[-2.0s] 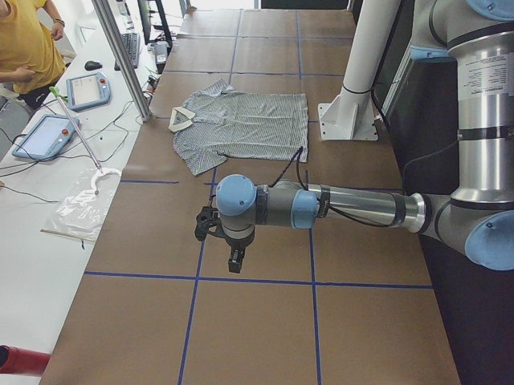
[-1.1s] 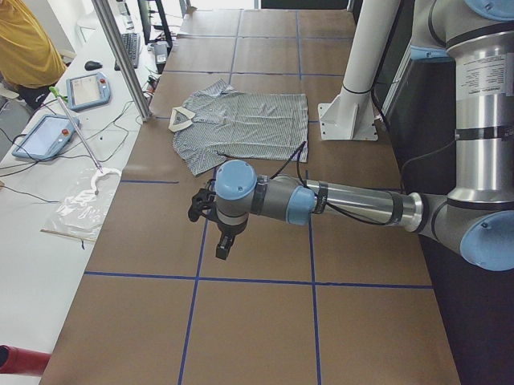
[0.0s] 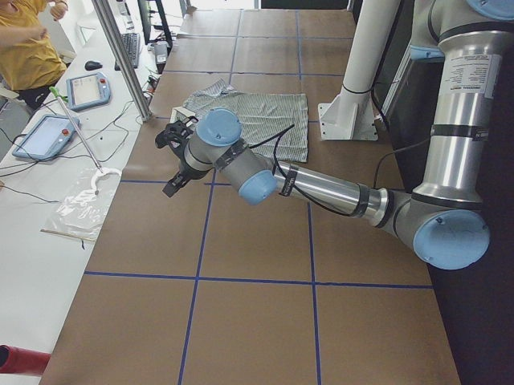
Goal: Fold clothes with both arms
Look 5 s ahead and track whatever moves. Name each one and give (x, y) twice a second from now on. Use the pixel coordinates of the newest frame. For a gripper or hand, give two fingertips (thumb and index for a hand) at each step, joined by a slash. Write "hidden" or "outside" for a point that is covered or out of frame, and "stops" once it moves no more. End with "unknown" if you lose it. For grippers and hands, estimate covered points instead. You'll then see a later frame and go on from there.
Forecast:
hand on the left: (43, 29)/(47, 32) (61, 40)/(67, 44) (78, 51)/(86, 55) (93, 60)/(103, 65) stops
hand on the right: (52, 11)/(55, 19) (76, 20)/(81, 25) (100, 29)/(106, 31) (121, 36)/(129, 36) (124, 37)/(133, 37) (124, 37)/(133, 37) (124, 37)/(134, 38) (116, 38)/(124, 40) (107, 39)/(113, 42) (106, 42)/(111, 46) (105, 46)/(109, 50)
robot's right gripper: (223, 6)/(223, 1) (210, 39)/(213, 34) (210, 65)/(213, 61) (215, 79)/(217, 75) (218, 84)/(220, 80) (219, 86)/(221, 82) (220, 84)/(220, 83) (217, 81)/(217, 81) (211, 90)/(211, 90) (209, 100)/(209, 100) (208, 103)/(208, 102)

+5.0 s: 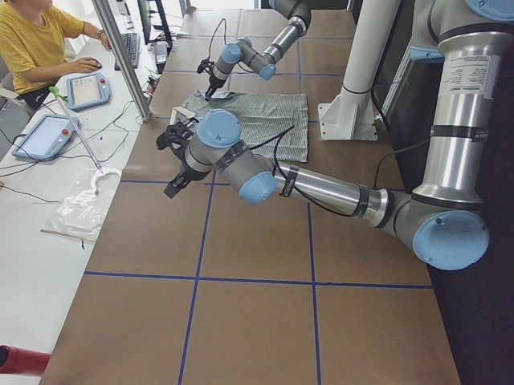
robot's left gripper: (172, 192)/(193, 174) (171, 179)/(192, 161) (179, 172)/(198, 155) (185, 165)/(193, 147) (182, 173)/(185, 161) (190, 177)/(193, 167) (195, 177)/(198, 168) (195, 176)/(197, 170) (195, 176)/(197, 171) (196, 176)/(198, 171) (198, 173)/(198, 172)
robot's right gripper: (207, 103)/(208, 102) (196, 91)/(202, 83) (198, 77)/(203, 67) (204, 52)/(206, 44) (212, 41)/(213, 33) stops

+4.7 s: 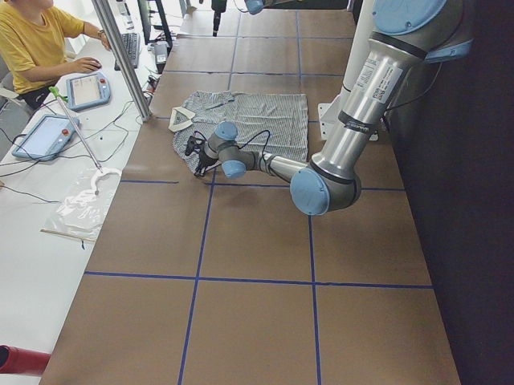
robot's left gripper: (197, 176)/(198, 172) (199, 168)/(199, 168) (203, 148)/(203, 147) (210, 130)/(210, 130) (211, 134)/(211, 129) (220, 129)/(225, 116) (255, 131)/(258, 116) (286, 142)/(287, 126) (302, 151)/(300, 142) (303, 160)/(302, 151) (303, 162)/(302, 153)
robot's right gripper: (215, 41)/(215, 33) (215, 41)/(215, 33) (215, 41)/(215, 33) (215, 41)/(216, 33) (215, 41)/(216, 33) (225, 53)/(227, 45) (264, 78)/(267, 72) (293, 87)/(296, 81) (298, 88)/(300, 83) stops

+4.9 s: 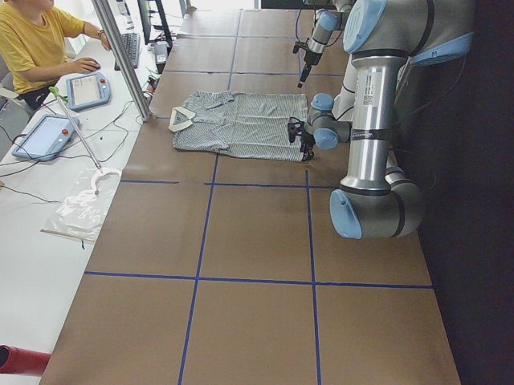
robot's right gripper: (299, 89)/(301, 83) (299, 89)/(301, 83) (299, 89)/(302, 83) (299, 89)/(302, 83) (299, 89)/(302, 83) (300, 93)/(302, 88) (302, 98)/(304, 93) stops

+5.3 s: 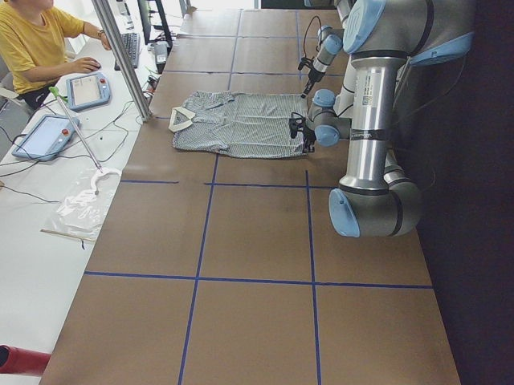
striped polo shirt: (241, 124) (243, 123) (245, 121) (245, 120) (237, 121) (229, 122) stops
robot's left gripper: (304, 153)/(304, 152) (306, 146)/(306, 145) (316, 113)/(316, 113) (295, 101)/(295, 101) (253, 104)/(253, 104) (219, 117)/(219, 117) (198, 138)/(198, 138) (194, 149)/(194, 149) (198, 149)/(200, 144) (216, 149)/(222, 135) (249, 154)/(251, 142)
robot's right gripper: (303, 99)/(303, 98) (301, 91)/(301, 91) (305, 67)/(305, 67) (293, 60)/(293, 60) (261, 57)/(262, 57) (235, 67)/(235, 67) (214, 85)/(215, 85) (211, 89)/(211, 89) (211, 91)/(214, 87) (213, 81)/(217, 73) (215, 78)/(219, 70)

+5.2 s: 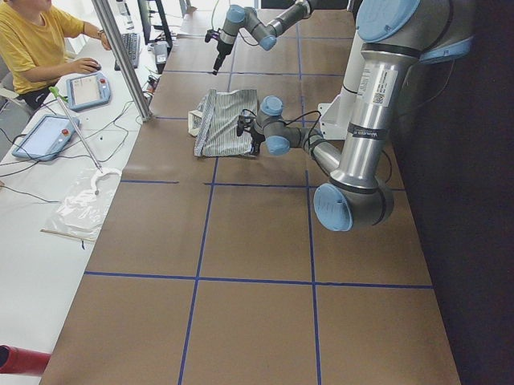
striped polo shirt: (226, 124) (226, 124) (226, 124) (226, 124) (225, 124) (217, 129) (208, 135) (205, 137) stops
robot's left gripper: (252, 155)/(253, 144) (254, 156)/(255, 146) (256, 157)/(257, 149) (255, 155)/(256, 151) (252, 157)/(252, 157) (219, 169)/(219, 169) (172, 169)/(172, 169) (157, 174)/(161, 169) (156, 175)/(167, 163) stops
robot's right gripper: (215, 78)/(219, 70) (216, 77)/(220, 70) (216, 77)/(221, 70) (216, 77)/(221, 70) (217, 77)/(221, 70) (217, 77)/(221, 69) (217, 78)/(222, 70) (219, 82)/(224, 74) (208, 98)/(215, 91) (202, 109)/(208, 105) (203, 115)/(208, 110)

